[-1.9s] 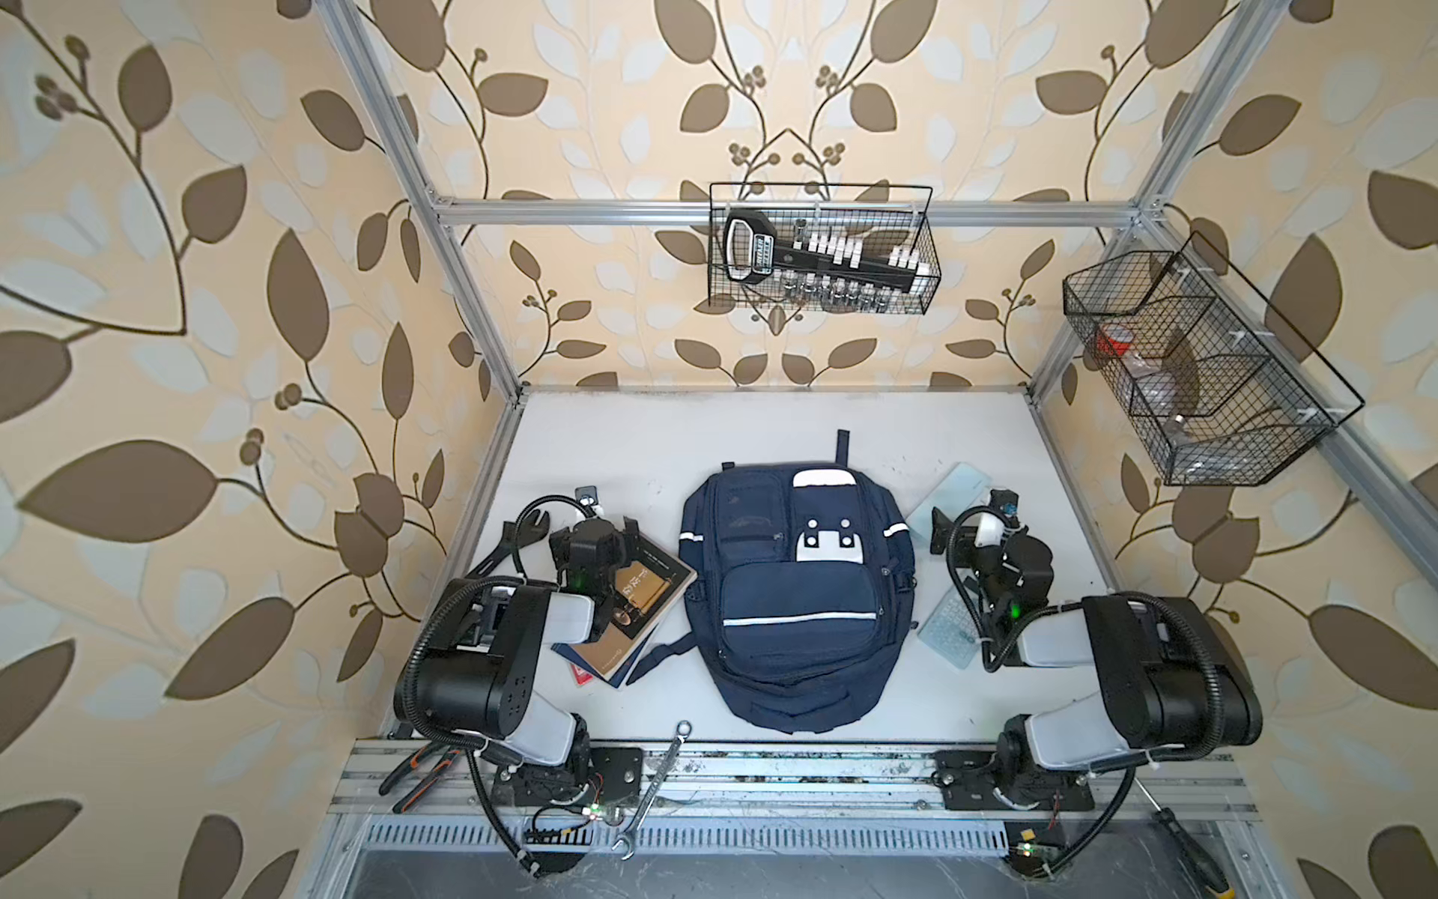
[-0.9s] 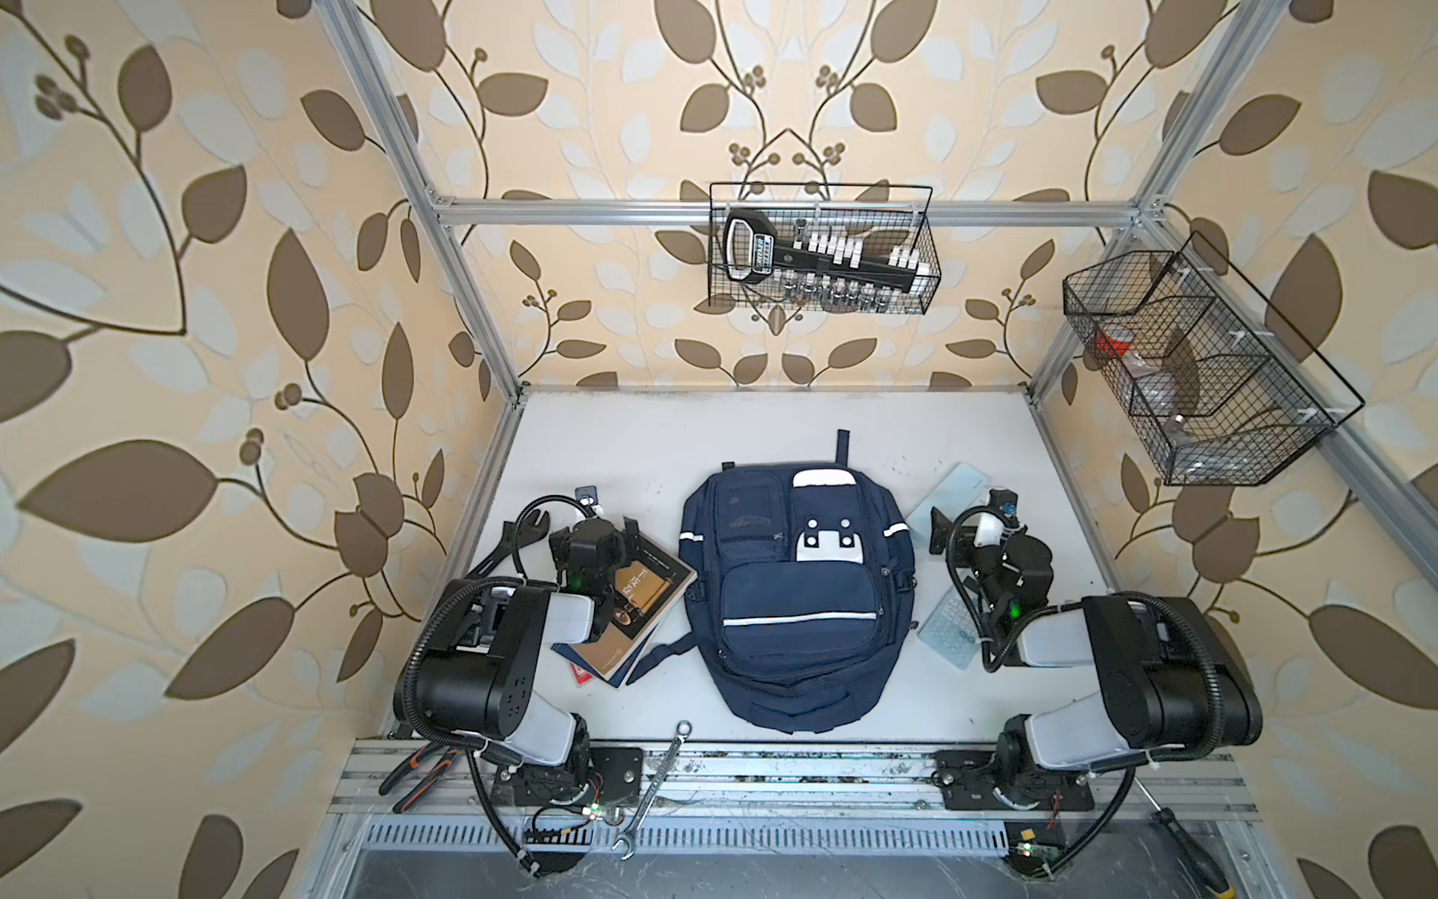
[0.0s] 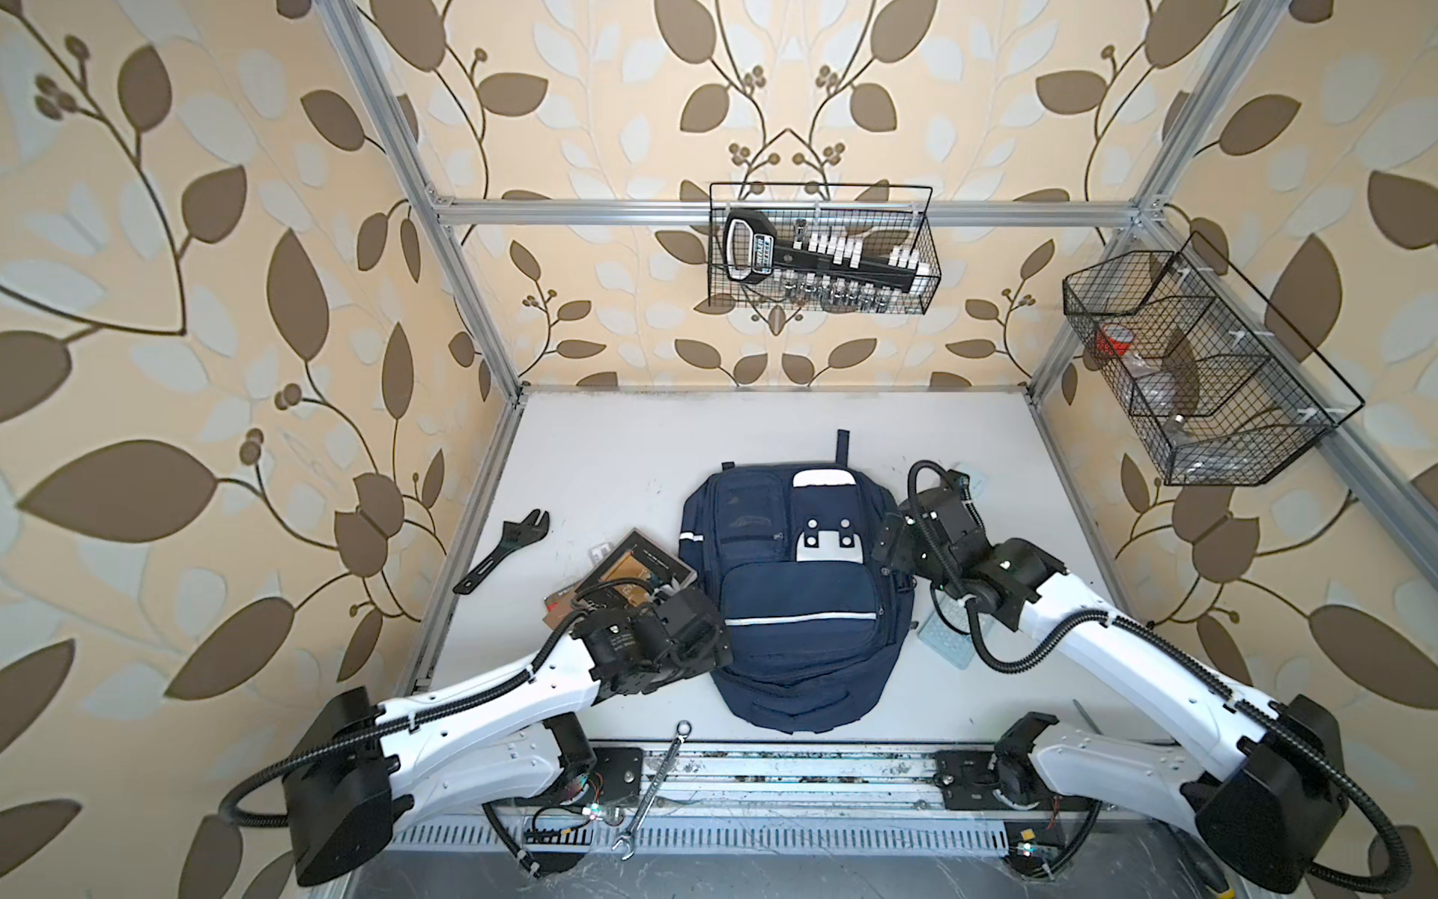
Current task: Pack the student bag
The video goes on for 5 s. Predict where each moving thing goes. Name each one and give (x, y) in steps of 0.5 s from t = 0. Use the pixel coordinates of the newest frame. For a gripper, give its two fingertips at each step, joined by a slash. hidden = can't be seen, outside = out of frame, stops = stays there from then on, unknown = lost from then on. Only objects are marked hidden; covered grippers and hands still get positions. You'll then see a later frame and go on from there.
navy blue backpack: (795, 593) (797, 586) (805, 563) (804, 526) (800, 519) (800, 519) (800, 519) (799, 517) (798, 509) stops
robot's left gripper: (672, 662)/(727, 641) (715, 664)/(768, 640) (731, 597)/(742, 589) (695, 559)/(714, 543) (718, 626)/(765, 605) (765, 618)/(804, 596) (782, 604)/(814, 584) (787, 590)/(788, 590) (776, 576)/(777, 576) (774, 558)/(774, 558) (773, 556)/(774, 556)
robot's right gripper: (883, 532)/(941, 551) (863, 581)/(917, 594) (854, 605)/(892, 615) (817, 596)/(843, 603) (828, 563)/(873, 570) (878, 595)/(928, 611) (872, 615)/(905, 622) (871, 616)/(896, 620) (860, 592)/(893, 598) (854, 583)/(882, 585) (845, 592)/(863, 592)

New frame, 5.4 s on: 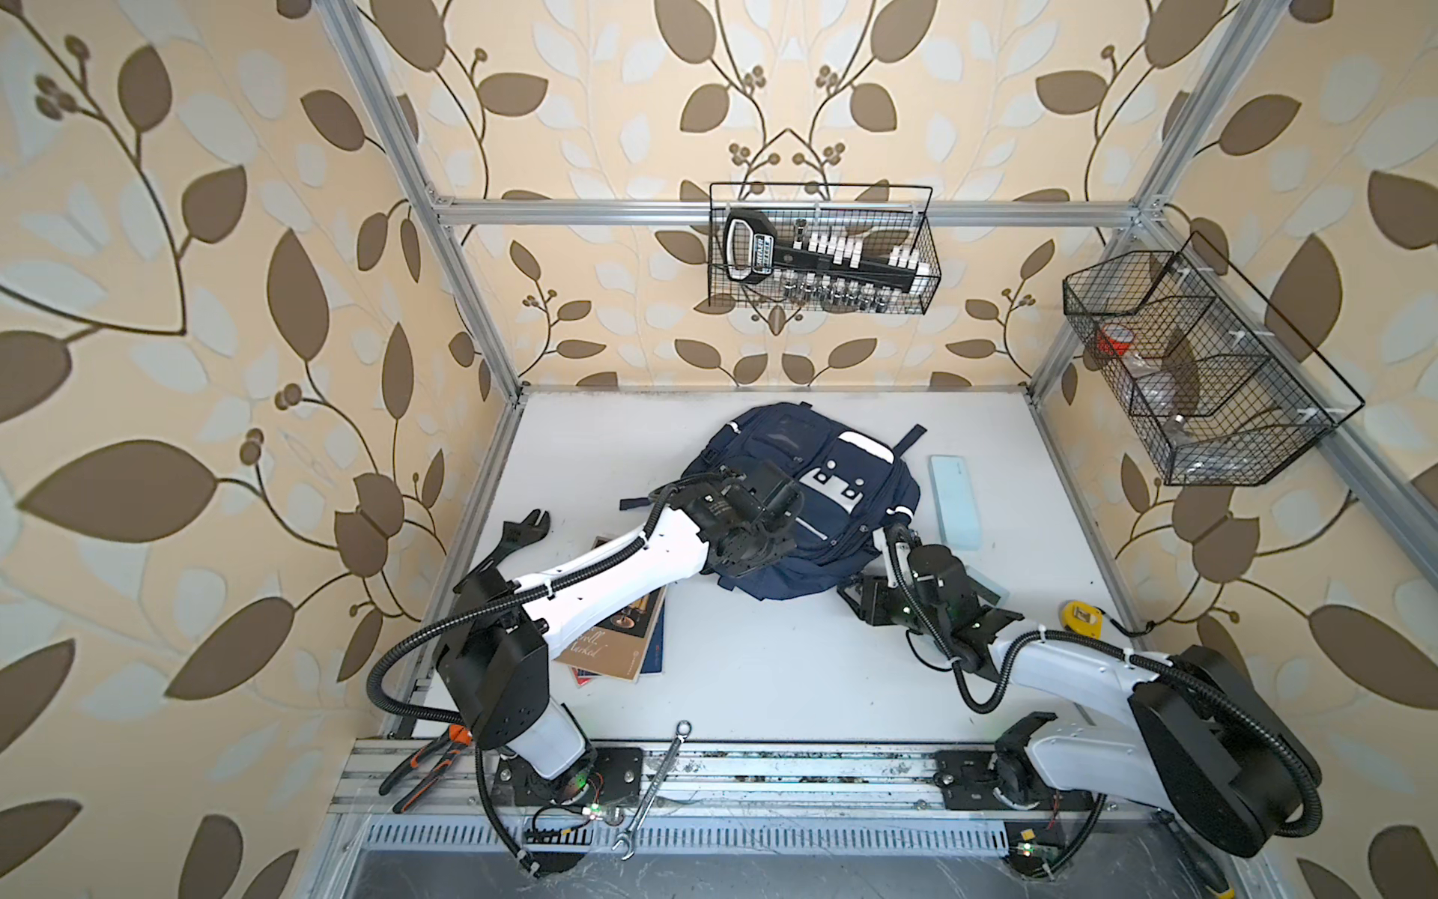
robot's left gripper: (773, 548)/(774, 548) (773, 538)/(774, 537) (769, 535)/(770, 535) (768, 534)/(769, 534) (765, 548)/(766, 548) (735, 562)/(763, 544) (699, 558)/(720, 540) (712, 555)/(713, 555) (741, 566)/(742, 565) (701, 566)/(720, 545) (710, 562)/(727, 542)
robot's right gripper: (839, 588)/(856, 588) (836, 574)/(849, 573) (838, 578)/(842, 577) (836, 581)/(837, 581) (823, 609)/(824, 608) (814, 608)/(815, 608) (816, 615)/(818, 615) (788, 615)/(789, 615) (783, 573)/(785, 573) (824, 578)/(826, 578) (820, 583)/(821, 583)

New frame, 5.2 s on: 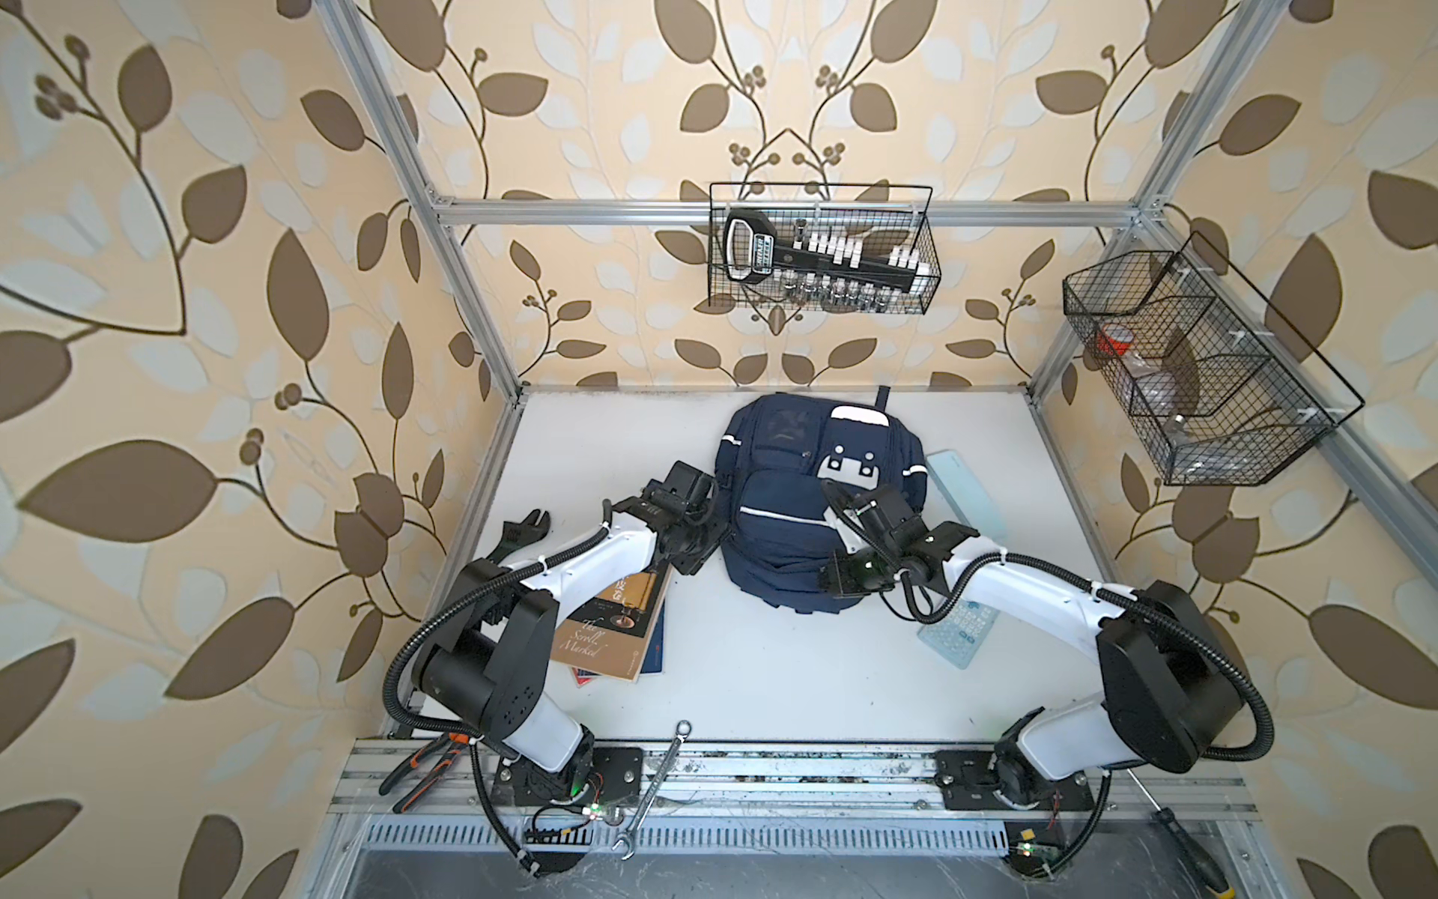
robot's left gripper: (707, 555)/(727, 532) (735, 543)/(735, 543) (731, 553)/(731, 552) (721, 560)/(721, 559) (722, 564)/(722, 563) (726, 565)/(727, 564) (722, 562)/(723, 562) (717, 558)/(717, 557) (658, 557)/(702, 521) (545, 648)/(574, 596) (569, 632)/(585, 592)
robot's right gripper: (820, 583)/(821, 583) (819, 586)/(820, 586) (748, 578)/(749, 578) (735, 580)/(736, 580) (733, 587)/(734, 587) (746, 597)/(746, 597) (734, 593)/(735, 593) (724, 600)/(725, 600) (717, 608)/(748, 598) (647, 626)/(679, 619) (638, 597)/(665, 596)

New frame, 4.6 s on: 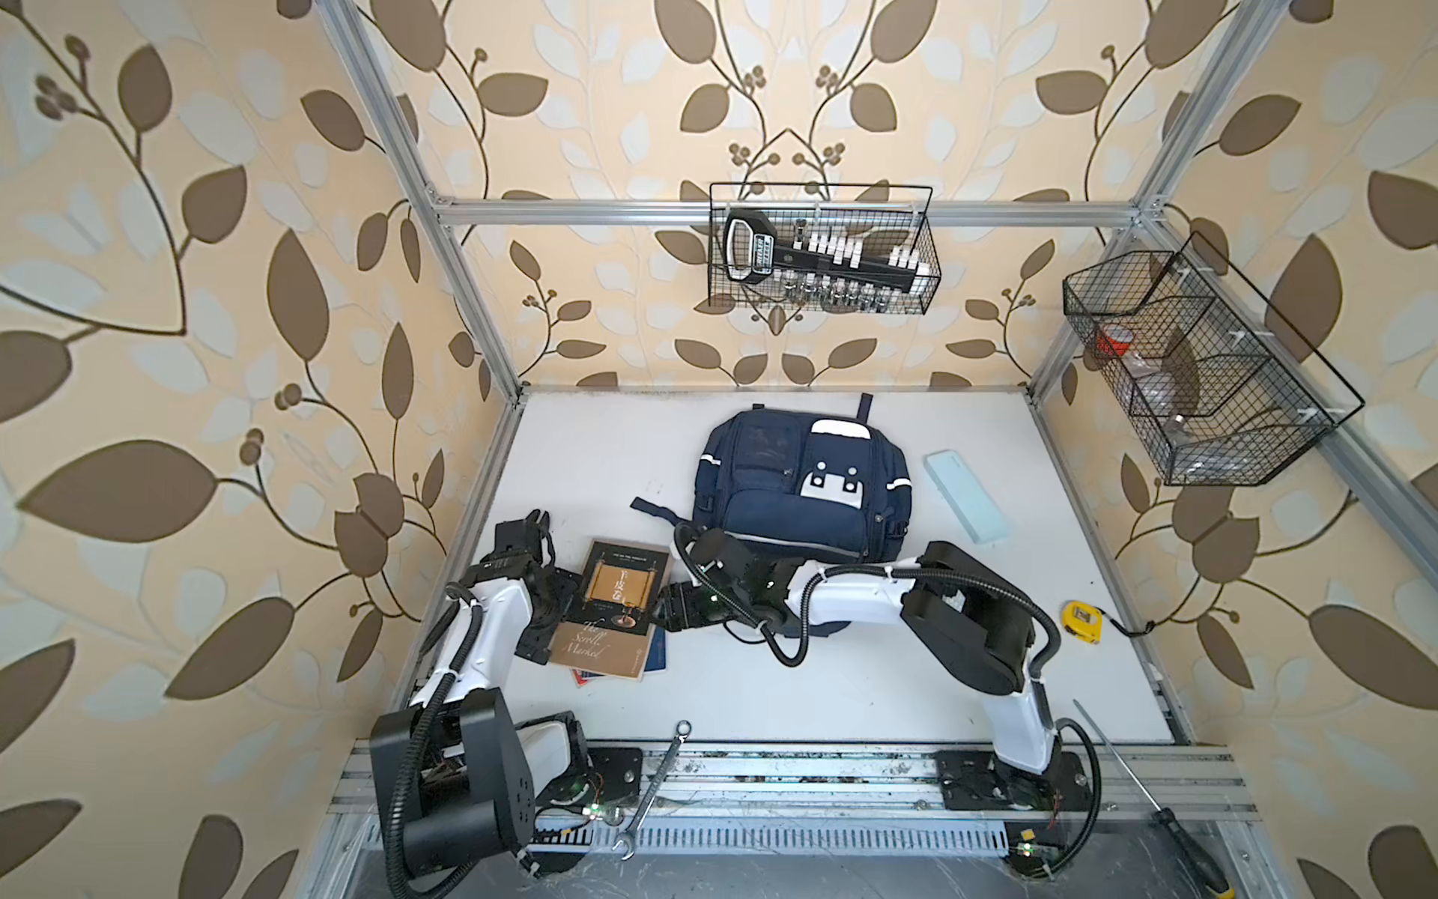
brown and black book: (611, 609) (624, 600) (631, 592) (629, 592) (638, 594) (639, 613) (654, 611) (669, 609) (682, 587) (766, 567) (957, 557)
blue book with yellow label: (622, 614) (626, 612) (631, 608) (634, 610) (642, 614) (642, 623) (648, 623) stops
robot's left gripper: (548, 647)/(572, 597) (575, 630)/(590, 591) (595, 627)/(608, 590) (583, 621)/(602, 576) (594, 610)/(602, 592) (585, 625)/(595, 603) (593, 616)/(594, 615) (622, 604)/(622, 604) (619, 605)/(619, 605) (629, 533)/(662, 511) (808, 552)/(847, 584)
robot's right gripper: (648, 614)/(679, 610) (638, 597)/(665, 597) (652, 588)/(665, 589) (655, 585)/(661, 585) (662, 592)/(667, 593) (654, 600)/(682, 600) (654, 603)/(683, 603) (679, 600)/(702, 601) (697, 592)/(702, 592) (766, 512)/(771, 513) (970, 558)/(976, 563)

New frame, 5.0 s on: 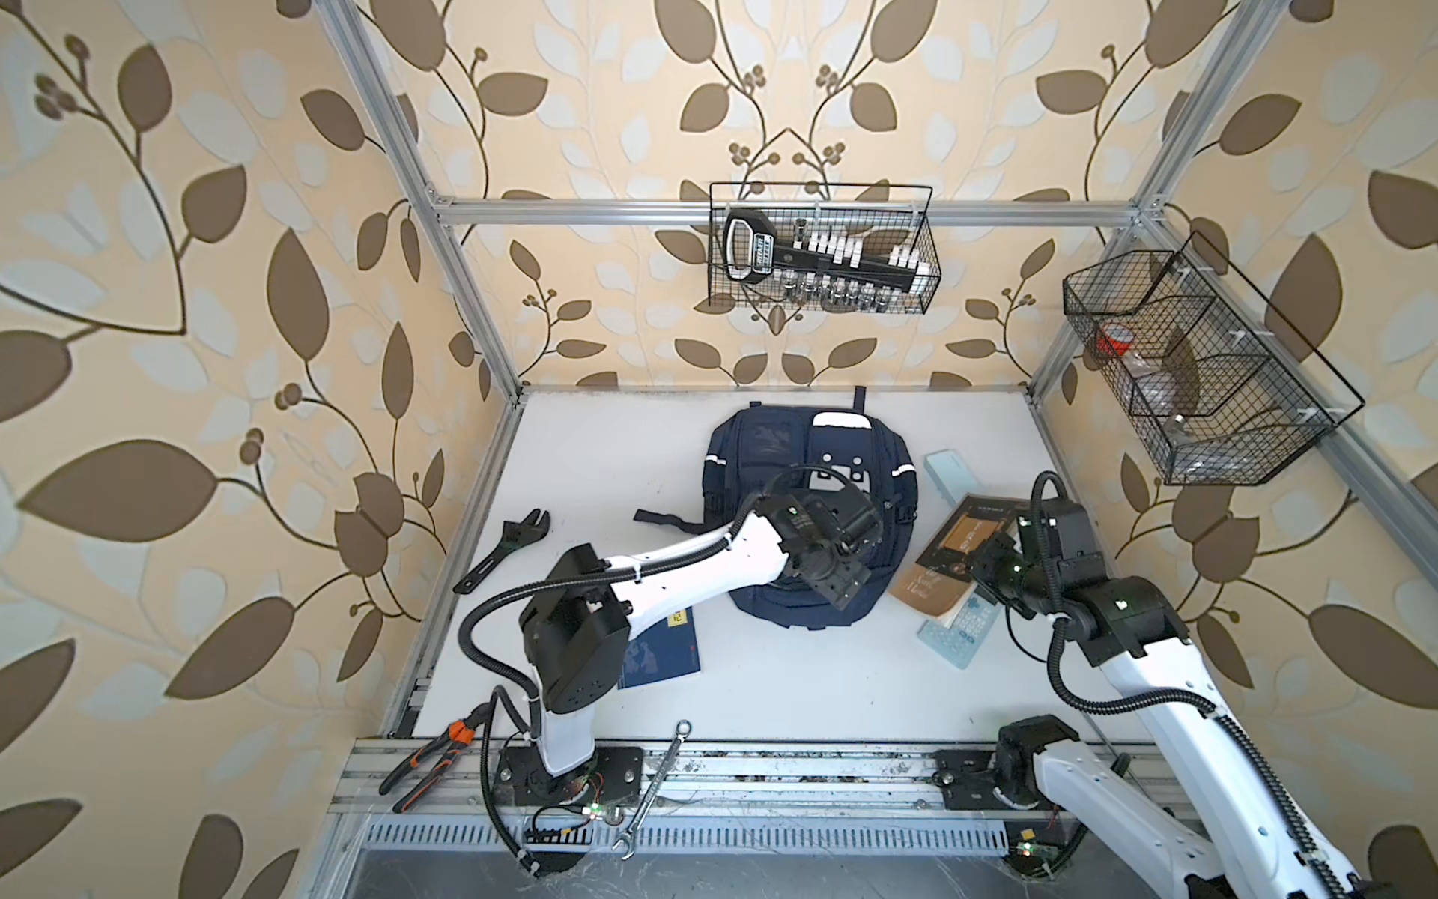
navy blue backpack: (809, 510) (809, 510) (809, 510) (809, 510) (807, 503) (805, 492) (803, 481) (791, 487) (776, 496) (762, 506) (757, 504)
brown and black book: (957, 557) (948, 584) (946, 592) (946, 593) (921, 580) (880, 557) (839, 535) hidden hidden hidden hidden
robot's left gripper: (808, 552)/(847, 584) (814, 560)/(836, 582) (811, 573)/(838, 598) (828, 585)/(830, 587) (829, 547)/(830, 547) (840, 510)/(841, 511) (837, 506)/(838, 506) (824, 502)/(824, 502) (850, 512)/(851, 512) (814, 502)/(814, 502) (775, 537)/(816, 531)
robot's right gripper: (970, 558)/(976, 563) (962, 586)/(968, 590) (964, 592)/(970, 597) (964, 592)/(970, 597) (941, 596)/(945, 600) (901, 585)/(904, 590) (860, 530)/(862, 535) (879, 501)/(879, 506) (833, 487)/(835, 492) (839, 489)/(851, 511) (835, 520)/(859, 532)

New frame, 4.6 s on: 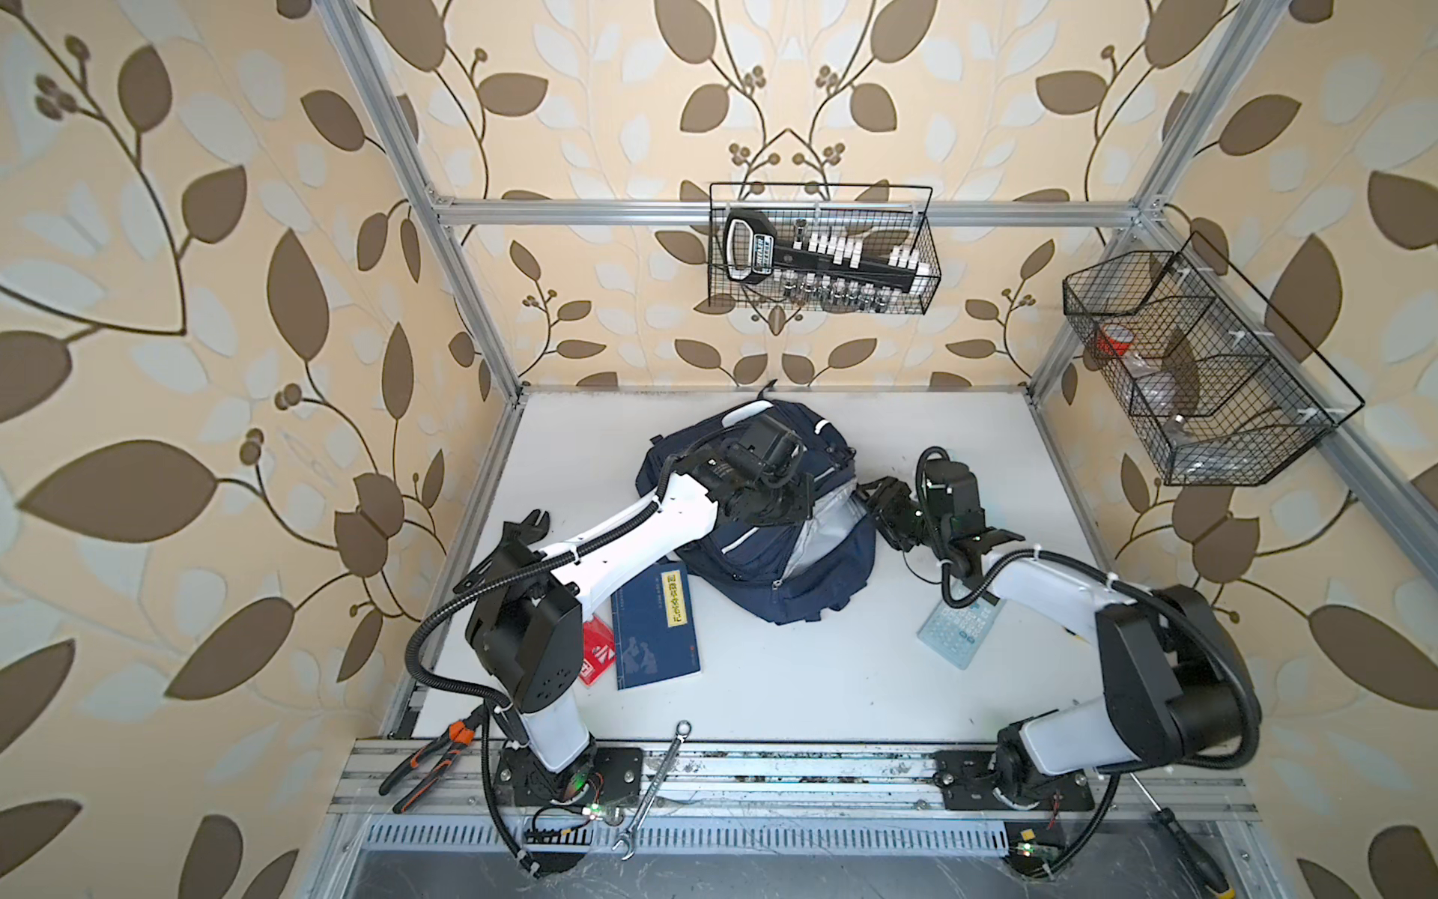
blue book with yellow label: (654, 623) (654, 623) (654, 623) (656, 621) (666, 614) (668, 607) (662, 584) (697, 521) (711, 518) (721, 525) (731, 529)
robot's left gripper: (811, 511)/(811, 511) (742, 538)/(791, 529) (597, 635)/(645, 595) (613, 629)/(648, 586) (630, 621)/(651, 590) (634, 610)/(656, 574) (628, 601)/(655, 556) (658, 518)/(674, 485) (706, 512)/(712, 497) (716, 508)/(721, 494) (734, 512)/(738, 503)
robot's right gripper: (852, 491)/(868, 514) (800, 554)/(825, 559) (693, 625)/(724, 621) (684, 626)/(707, 624) (686, 618)/(701, 618) (701, 610)/(703, 610) (692, 584)/(693, 584) (746, 511)/(747, 511) (743, 529)/(744, 530) (790, 521)/(806, 519) (759, 574)/(765, 561)

